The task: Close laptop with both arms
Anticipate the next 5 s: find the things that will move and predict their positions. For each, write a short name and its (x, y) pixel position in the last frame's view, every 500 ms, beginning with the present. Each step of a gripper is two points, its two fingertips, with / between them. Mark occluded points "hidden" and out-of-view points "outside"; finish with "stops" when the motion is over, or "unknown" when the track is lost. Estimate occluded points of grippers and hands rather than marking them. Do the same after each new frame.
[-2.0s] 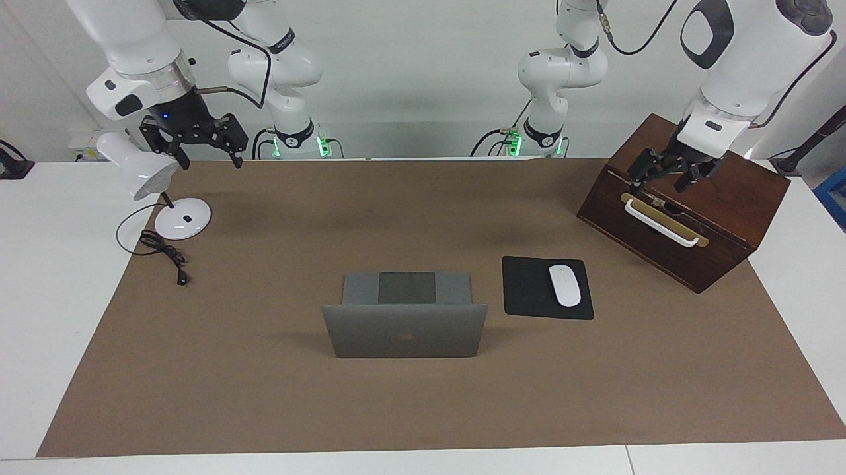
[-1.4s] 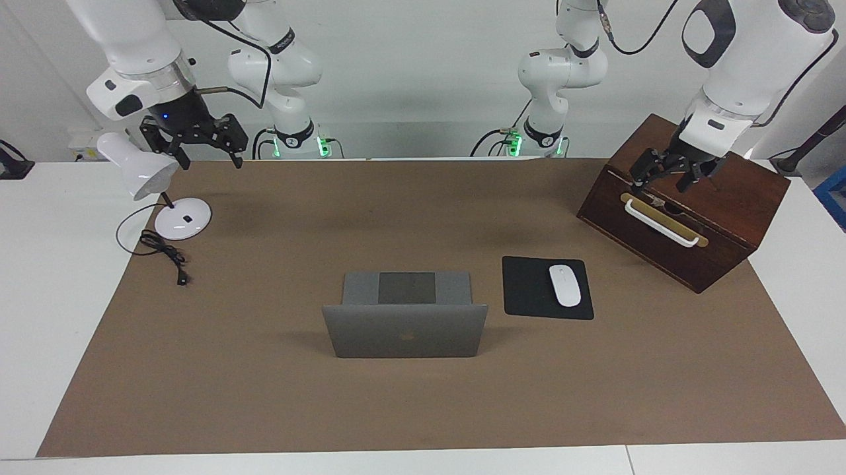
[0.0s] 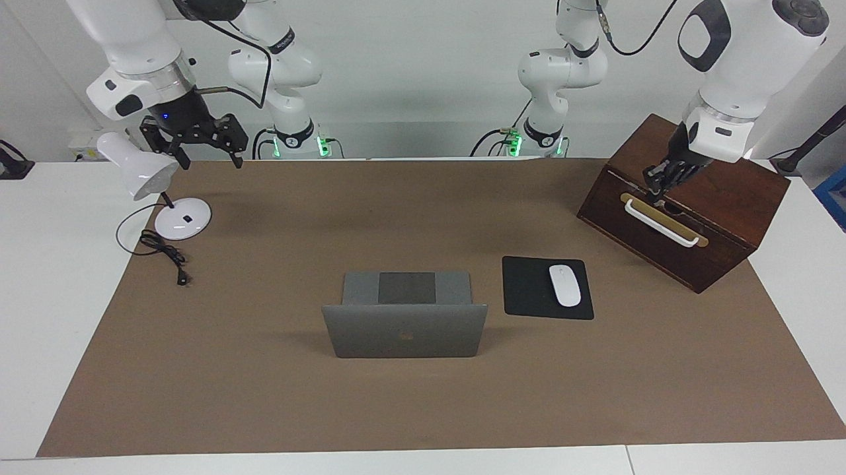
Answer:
robot's left gripper: (653, 198)/(653, 198) (601, 198)/(601, 197) (575, 198)/(575, 197) (553, 202)/(553, 202) (540, 214)/(540, 214) (524, 231)/(523, 231) (486, 242)/(485, 241) (479, 250)/(479, 250) (483, 267)/(483, 266) (476, 272)/(476, 272) (470, 277)/(470, 277)
robot's right gripper: (189, 166)/(238, 165) (189, 166)/(238, 165) (189, 166)/(238, 165) (195, 168)/(234, 167) (214, 175)/(220, 175) (219, 177)/(219, 177) (242, 192)/(243, 192) (280, 212)/(280, 212) (311, 240)/(311, 240) (336, 256)/(336, 256) (352, 282)/(352, 282)

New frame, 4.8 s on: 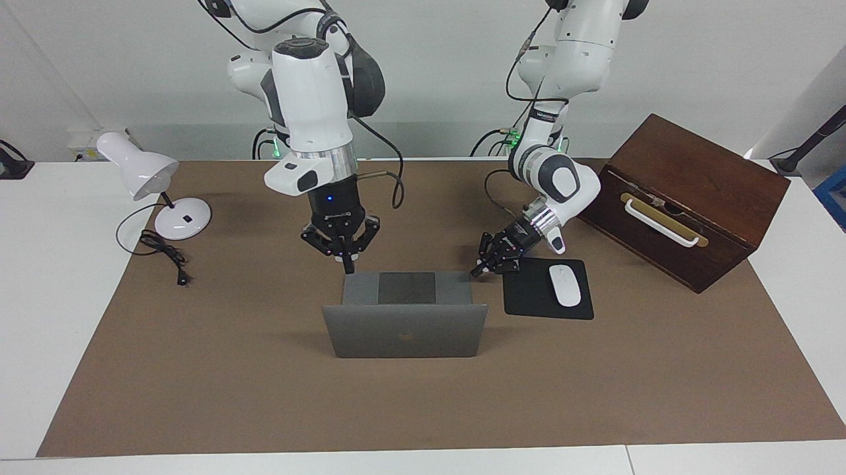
robot's left gripper: (475, 278)/(475, 278) (464, 277)/(464, 277) (460, 283)/(460, 283) stops
robot's right gripper: (349, 272)/(349, 272) (356, 297)/(356, 297) (369, 320)/(370, 320) (382, 346)/(382, 346) (394, 346)/(394, 346) (398, 342)/(398, 342) (398, 334)/(398, 334) (396, 328)/(396, 328) (398, 322)/(398, 322) (398, 318)/(398, 318) (401, 315)/(401, 314)

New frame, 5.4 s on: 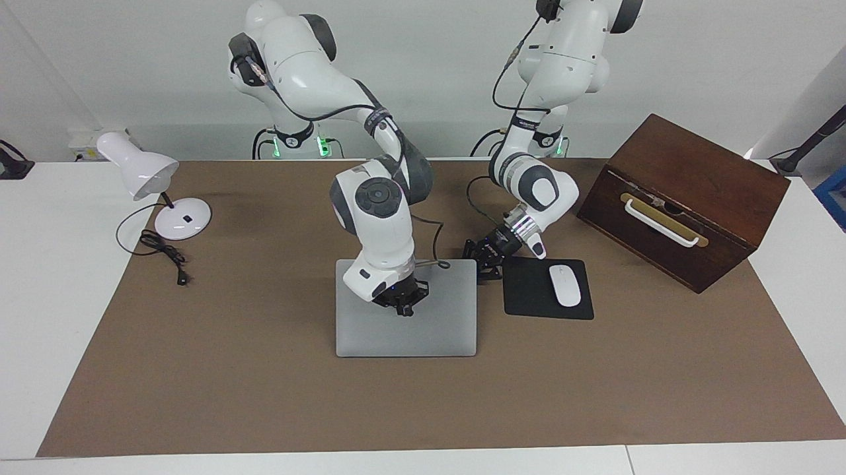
robot's right gripper: (400, 312)/(400, 312) (400, 311)/(400, 311) (400, 310)/(400, 310) (398, 310)/(399, 310) (396, 309)/(397, 309) (396, 308)/(396, 308) (395, 307)/(395, 307) (394, 307)/(395, 307) (394, 306)/(394, 306) (388, 299)/(389, 299) (366, 293)/(366, 293)

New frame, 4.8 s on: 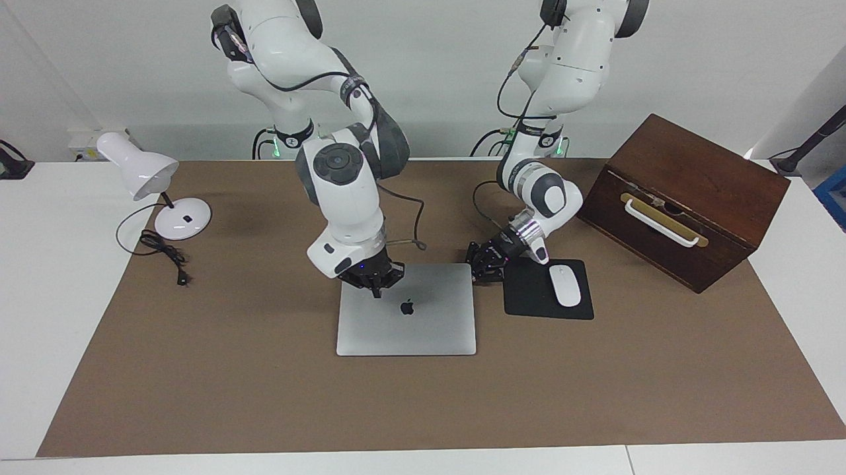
robot's left gripper: (461, 285)/(461, 285) (464, 286)/(464, 286) (474, 289)/(474, 289) (481, 291)/(481, 291) (484, 288)/(484, 288) (491, 290)/(491, 290) (508, 293)/(508, 293) (536, 297)/(536, 297) (570, 302)/(570, 302) (609, 283)/(609, 283) (623, 236)/(623, 235)
robot's right gripper: (377, 295)/(378, 295) (344, 289)/(344, 289) (306, 278)/(307, 278) (266, 255)/(266, 255) (233, 225)/(234, 225) (225, 208)/(226, 208) (201, 188)/(201, 188) (194, 172)/(195, 172) (192, 170)/(193, 170) (200, 182)/(201, 182) (186, 194)/(224, 193)

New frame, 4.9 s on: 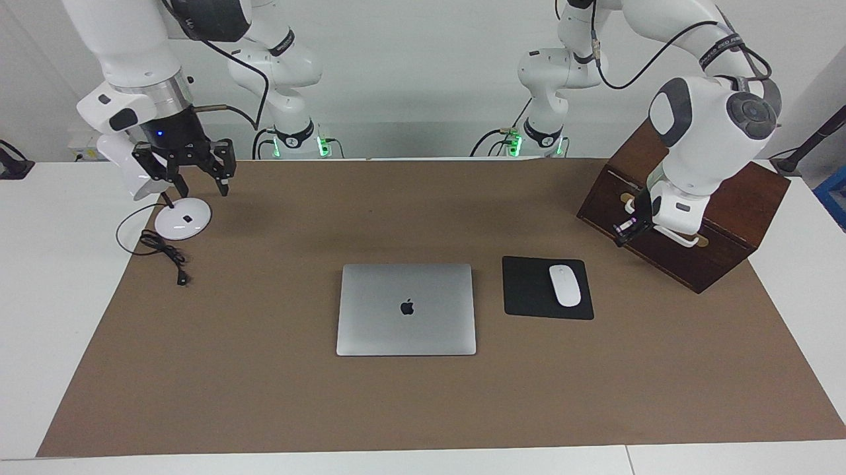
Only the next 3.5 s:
robot's left gripper: (620, 242)/(621, 242) (643, 201)/(643, 201) (648, 185)/(655, 184) (635, 192)/(671, 183) (642, 196)/(681, 188) stops

